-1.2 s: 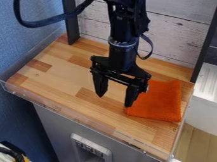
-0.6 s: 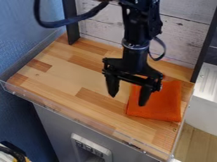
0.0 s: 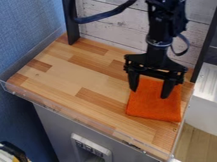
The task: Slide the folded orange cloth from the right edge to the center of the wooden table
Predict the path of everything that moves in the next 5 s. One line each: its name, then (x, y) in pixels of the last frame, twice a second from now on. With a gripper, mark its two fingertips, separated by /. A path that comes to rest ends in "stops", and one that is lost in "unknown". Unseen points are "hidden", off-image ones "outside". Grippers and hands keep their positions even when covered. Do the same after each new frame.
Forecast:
folded orange cloth: (156, 99) (156, 99) (156, 99) (156, 99) (150, 95) (139, 86) (130, 79) (123, 76) (120, 75) stops
black robot gripper: (134, 92)/(163, 98) (146, 93)/(171, 99) (155, 101)/(164, 103) (158, 106)/(162, 107) (152, 104)/(156, 105) (140, 94)/(144, 95) (131, 86)/(134, 87) (122, 76)/(131, 78) (119, 61)/(138, 66) (125, 46)/(150, 52) (127, 42)/(152, 49)

